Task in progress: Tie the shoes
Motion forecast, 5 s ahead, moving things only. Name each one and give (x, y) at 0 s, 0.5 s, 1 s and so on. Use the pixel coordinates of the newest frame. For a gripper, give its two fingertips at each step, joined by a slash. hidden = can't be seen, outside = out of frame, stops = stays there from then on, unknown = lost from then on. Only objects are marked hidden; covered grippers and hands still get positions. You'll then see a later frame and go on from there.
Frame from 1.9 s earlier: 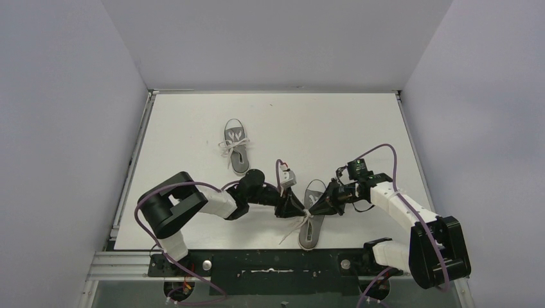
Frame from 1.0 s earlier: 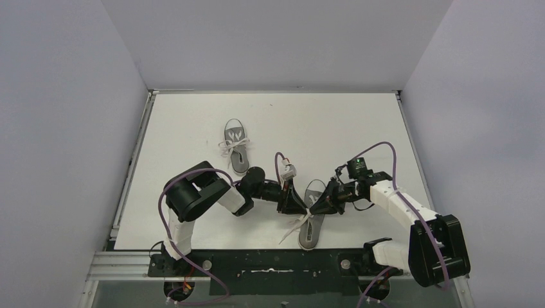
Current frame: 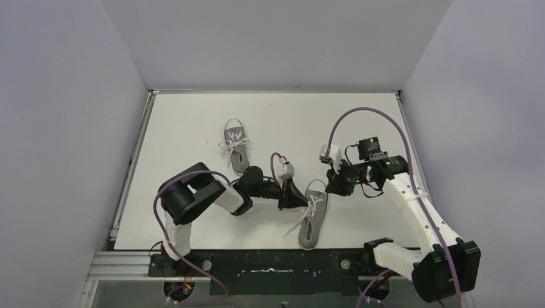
robot's left gripper: (310, 203)/(310, 203) (311, 205)/(311, 206) (312, 205)/(312, 205) (312, 205)/(312, 206) (304, 196)/(304, 210) (302, 204)/(302, 212) (292, 215)/(292, 216) (285, 221)/(286, 221) (284, 223)/(284, 223) (285, 225)/(286, 226) (282, 209)/(286, 220)
robot's right gripper: (325, 191)/(326, 187) (315, 207)/(315, 201) (312, 208)/(312, 203) (311, 209)/(311, 208) (313, 211)/(313, 209) (314, 210)/(313, 208) (318, 213)/(318, 211) (321, 211)/(321, 209) stops

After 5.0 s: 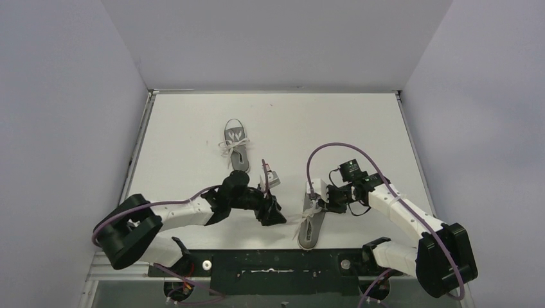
robot's left gripper: (282, 209)/(286, 220) (296, 207)/(299, 213) (304, 211)/(305, 214) (305, 211)/(305, 211) (296, 216)/(296, 217) (291, 221)/(291, 222) (292, 223)/(293, 224) (293, 225)/(293, 225) (295, 226)/(295, 226) (296, 227)/(296, 228) (289, 213)/(292, 222)
robot's right gripper: (322, 210)/(322, 207) (322, 216)/(321, 203) (324, 212)/(324, 200) (323, 213)/(323, 200) (319, 216)/(319, 203) (316, 212)/(317, 200) (312, 182)/(323, 179) (307, 198)/(319, 201) (307, 205)/(317, 207) (309, 208)/(314, 209) (310, 208)/(313, 209)

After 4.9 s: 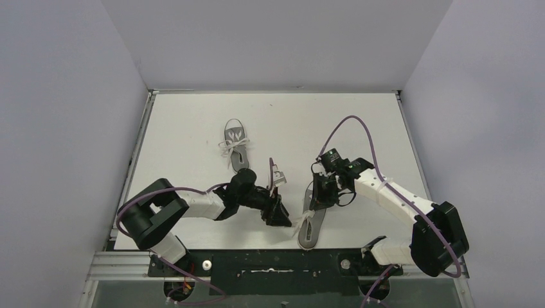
robot's left gripper: (289, 216)/(292, 224) (293, 212)/(296, 221) (301, 218)/(302, 219) (295, 226)/(296, 227) (295, 226)/(296, 227) (292, 212)/(295, 220) (305, 211)/(308, 219) (307, 217)/(307, 218) (303, 217)/(304, 218) (300, 221)/(301, 223) (297, 225)/(298, 226)
robot's right gripper: (310, 208)/(313, 209) (310, 208)/(313, 209) (311, 208)/(313, 208) (323, 211)/(325, 212) (324, 214)/(326, 215) (322, 208)/(332, 211) (322, 206)/(333, 210) (322, 207)/(332, 210) (315, 204)/(327, 209) stops

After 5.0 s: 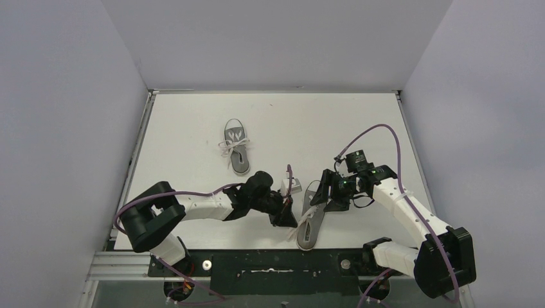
grey sneaker with white laces: (312, 215) (312, 215) (312, 215) (312, 215) (311, 214) (307, 210) (303, 206) stops
robot's left gripper: (297, 225)/(298, 226) (299, 221)/(300, 225) (301, 222)/(301, 223) (292, 211)/(298, 224) (295, 198)/(303, 205) (301, 197)/(309, 199) (298, 183)/(306, 184) (288, 179)/(295, 183) (285, 211)/(290, 214) (289, 212)/(293, 214) (293, 210)/(294, 211)
robot's right gripper: (311, 203)/(324, 209) (311, 203)/(323, 208) (307, 207)/(319, 211) (309, 209)/(328, 216) (310, 198)/(323, 209) (312, 197)/(322, 207) (305, 191)/(315, 199) (307, 189)/(321, 195) (305, 200)/(319, 205) stops

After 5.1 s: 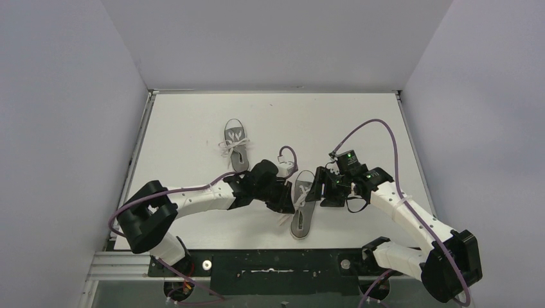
robot's left gripper: (293, 210)/(294, 211) (293, 211)/(295, 212) (278, 207)/(286, 212) (283, 213)/(289, 216) (285, 214)/(288, 215) (286, 215)/(288, 216) (286, 216)/(288, 217) (287, 215)/(288, 216) (287, 215)/(289, 216) (284, 213)/(288, 215) (289, 192)/(294, 195)
robot's right gripper: (306, 200)/(320, 204) (307, 200)/(321, 204) (292, 210)/(301, 211) (292, 215)/(299, 215) (292, 213)/(297, 214) (291, 212)/(297, 213) (290, 211)/(295, 212) (293, 212)/(295, 212) (302, 217)/(304, 217) (303, 221)/(304, 221) (304, 217)/(310, 218)

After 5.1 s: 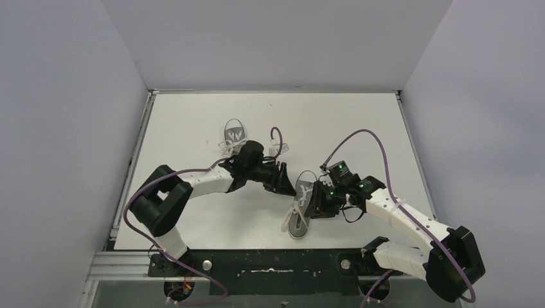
robot's left gripper: (292, 192)/(296, 194) (296, 196)/(300, 196) (297, 200)/(299, 201) (298, 200)/(299, 200) (297, 199)/(298, 199) (297, 199)/(298, 199) (303, 192)/(304, 192) (311, 192)/(311, 192) (313, 194)/(315, 195) (288, 165)/(294, 169) (293, 204)/(299, 208)
robot's right gripper: (305, 215)/(311, 217) (307, 215)/(313, 217) (307, 215)/(313, 216) (299, 207)/(304, 208) (295, 200)/(298, 200) (295, 200)/(298, 201) (300, 210)/(302, 210) (306, 197)/(316, 199) (321, 186)/(333, 189) (315, 192)/(321, 176) (313, 204)/(312, 187)

